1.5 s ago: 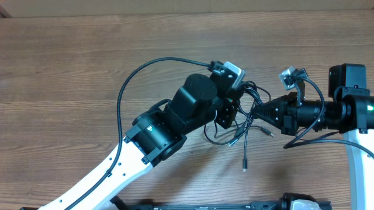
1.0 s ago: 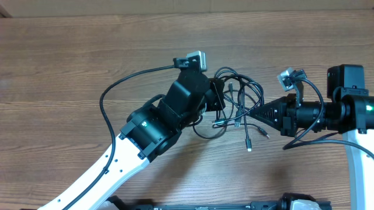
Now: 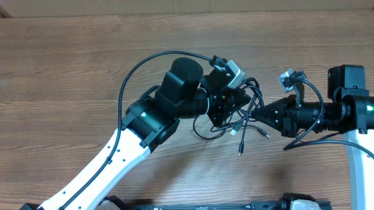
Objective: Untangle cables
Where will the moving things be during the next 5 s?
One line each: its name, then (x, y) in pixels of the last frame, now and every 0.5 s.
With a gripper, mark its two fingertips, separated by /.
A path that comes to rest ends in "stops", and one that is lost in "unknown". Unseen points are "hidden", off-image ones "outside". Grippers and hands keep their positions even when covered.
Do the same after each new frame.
black cable with black plug: (241, 114) (240, 115) (240, 116) (240, 117) (244, 120) (249, 124) (250, 125) (241, 116) (241, 119) (244, 118) (247, 115)
coiled black USB cable: (242, 106) (242, 107) (241, 109) (241, 110) (245, 114) (248, 118) (249, 119) (241, 110) (242, 112) (244, 111) (245, 108)
thin black cable with silver plug: (229, 119) (230, 119) (230, 120) (231, 120) (233, 124) (235, 129) (236, 131) (234, 127) stops
robot's left gripper: (246, 95)/(250, 100) (243, 93)/(250, 101) (245, 97)/(248, 101) (242, 95)/(242, 95) (237, 92)/(237, 92) (245, 104)/(245, 104) (257, 113)/(257, 113) (248, 85)/(248, 85) (250, 98)/(250, 99) (257, 112)/(257, 112) (259, 104)/(259, 104)
robot's right gripper: (254, 114)/(254, 114) (253, 116)/(253, 116) (253, 118)/(253, 118) (255, 117)/(255, 117) (252, 119)/(260, 109) (252, 95)/(260, 85) (255, 95)/(264, 90) (249, 124)/(253, 114) (252, 97)/(259, 89) (255, 90)/(263, 85) (252, 105)/(259, 99)

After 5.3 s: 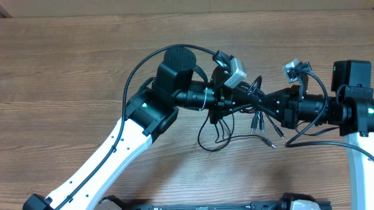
black cable with black plug: (248, 111) (246, 104) (244, 99) (244, 100) (243, 104) (242, 103) (240, 101) (230, 92) (224, 90) (232, 113) (236, 120)
coiled black USB cable: (245, 105) (243, 97) (241, 91) (241, 93) (238, 98) (238, 97) (237, 94) (227, 85) (222, 83) (231, 107) (235, 114)
thin black cable with silver plug: (231, 125) (231, 120) (231, 117) (231, 117) (230, 118) (230, 118) (229, 116) (222, 107) (217, 103) (220, 116) (222, 124)
robot's left gripper: (258, 101)/(258, 102) (234, 88)/(240, 91) (232, 98)/(241, 103) (237, 85)/(243, 89) (239, 92)/(240, 92) (240, 92)/(240, 92) (242, 88)/(242, 88) (238, 71)/(238, 71) (216, 53)/(216, 53) (240, 96)/(240, 96) (257, 116)/(257, 116)
robot's right gripper: (254, 102)/(254, 102) (255, 92)/(255, 92) (256, 85)/(256, 85) (254, 90)/(254, 90) (254, 91)/(259, 86) (255, 93)/(258, 89) (254, 95)/(254, 95) (251, 112)/(251, 112) (250, 117)/(253, 111) (250, 100)/(268, 86) (251, 98)/(270, 85)

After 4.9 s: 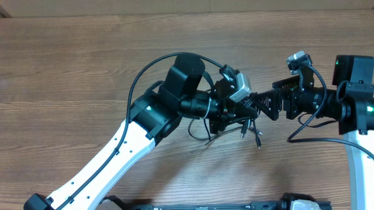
black cable with black plug: (237, 120) (233, 120) (230, 121) (220, 124) (201, 132) (194, 134) stops
coiled black USB cable: (235, 114) (234, 114) (233, 115) (224, 116) (201, 116) (194, 117) stops
thin black cable with silver plug: (222, 124) (222, 127) (222, 130) (216, 131) (201, 130) (196, 130) stops
robot's left gripper: (256, 115)/(256, 115) (262, 119)/(262, 119) (263, 147)/(263, 147) (232, 80)/(232, 80) (173, 85)/(174, 81) (150, 113)/(146, 80) (114, 121)/(144, 104) (106, 118)/(140, 120) (109, 117)/(141, 120) (104, 115)/(138, 119) (105, 114)/(138, 118)
robot's right gripper: (252, 98)/(272, 85) (252, 90)/(272, 76) (271, 77)/(300, 79) (278, 91)/(309, 95) (278, 91)/(309, 97) (275, 92)/(306, 96) (238, 113)/(260, 103) (195, 152)/(211, 133) (187, 158)/(204, 141) (182, 168)/(196, 150) (178, 161)/(188, 147)

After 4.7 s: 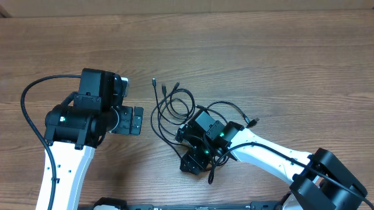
black cable with black plug: (194, 134) (194, 134) (194, 134) (213, 110) (245, 69) (323, 61) hidden (366, 147) (364, 145) (363, 144) (362, 143)
coiled black USB cable: (194, 117) (194, 117) (194, 117) (194, 113) (193, 106) (196, 117) stops
robot's right gripper: (183, 167)/(194, 151) (176, 159)/(185, 145) (171, 149)/(175, 144) (181, 122)/(181, 122) (271, 42)/(271, 42) outside outside outside outside outside (278, 79)/(303, 74)

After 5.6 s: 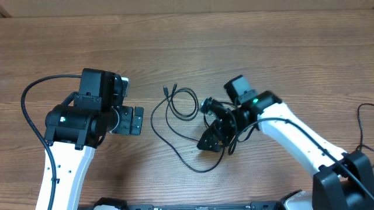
coiled black USB cable: (196, 117) (196, 117) (196, 117) (196, 119) (205, 108) (218, 90) (232, 73) (245, 55) hidden hidden (358, 72)
thin black cable with silver plug: (196, 130) (196, 130) (196, 130) (196, 131) (196, 131) (203, 128) (209, 124) (215, 121) stops
robot's right gripper: (200, 145)/(213, 128) (197, 158)/(209, 140) (202, 161)/(210, 147) (208, 157)/(208, 157) (197, 104)/(197, 104) (213, 15)/(213, 15) outside outside outside outside outside

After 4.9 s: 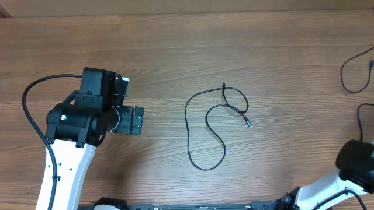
coiled black USB cable: (359, 71) (354, 76) (353, 85) stops
thin black cable with silver plug: (215, 121) (215, 121) (215, 121) (215, 121) (215, 121) (215, 121) (211, 124) (215, 101) (245, 53) (368, 48) (362, 65)
robot's right gripper: outside outside (351, 69)/(371, 90) (302, 57)/(325, 65) (218, 104)/(240, 99) (200, 137)/(221, 131) (192, 151)/(207, 146) (203, 131)/(203, 131) outside outside outside

